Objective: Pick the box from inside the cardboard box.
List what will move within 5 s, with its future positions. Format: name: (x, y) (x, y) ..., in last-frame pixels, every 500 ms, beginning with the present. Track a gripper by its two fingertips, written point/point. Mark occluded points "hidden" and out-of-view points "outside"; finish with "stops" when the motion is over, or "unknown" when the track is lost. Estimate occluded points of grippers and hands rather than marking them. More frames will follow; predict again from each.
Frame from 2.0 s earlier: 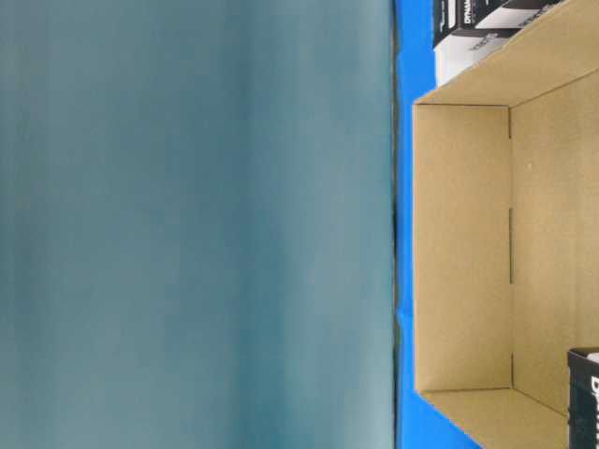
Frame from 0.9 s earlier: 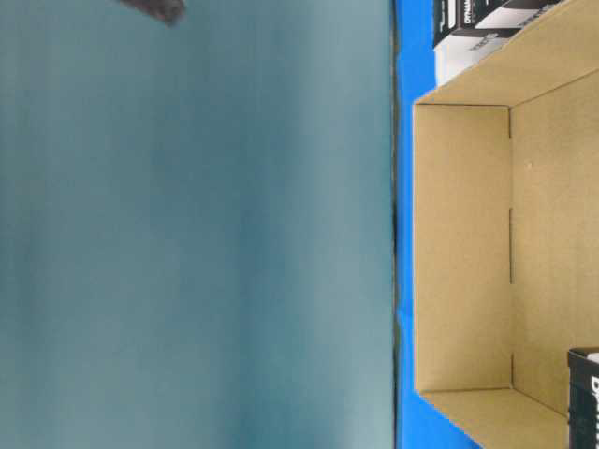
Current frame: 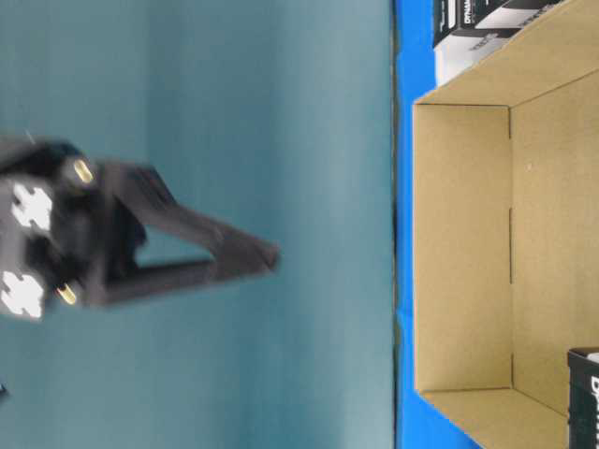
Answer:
black Dynamixel box: (588, 402) (588, 402) (588, 402) (588, 402) (588, 402) (582, 400) (577, 397) (571, 395) (548, 386) stops
black robot gripper: (275, 258)/(271, 255) (313, 333)/(311, 329) (326, 399)/(340, 370) (466, 417)/(460, 376) (579, 440)/(553, 393) (576, 438)/(548, 387) (571, 435)/(542, 382) (566, 432)/(536, 376) (513, 401)/(493, 351) (431, 391)/(424, 349) (224, 370)/(252, 343)

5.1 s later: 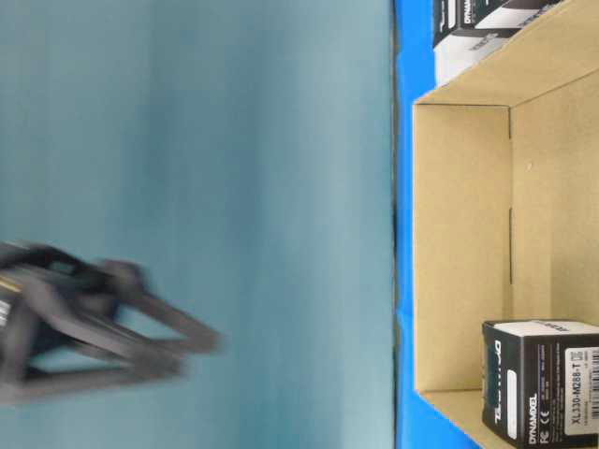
black Dynamixel box: (546, 384) (546, 384) (546, 384) (546, 384) (546, 384) (453, 375) (359, 365) (265, 356) (60, 235) hidden hidden
black robot gripper: (183, 366)/(217, 341) (128, 350)/(162, 331) (353, 386)/(342, 359) (482, 388)/(447, 359) (555, 397)/(505, 368) (464, 387)/(424, 362) (371, 376)/(342, 355) (278, 365)/(259, 348) (65, 243)/(50, 237) outside outside

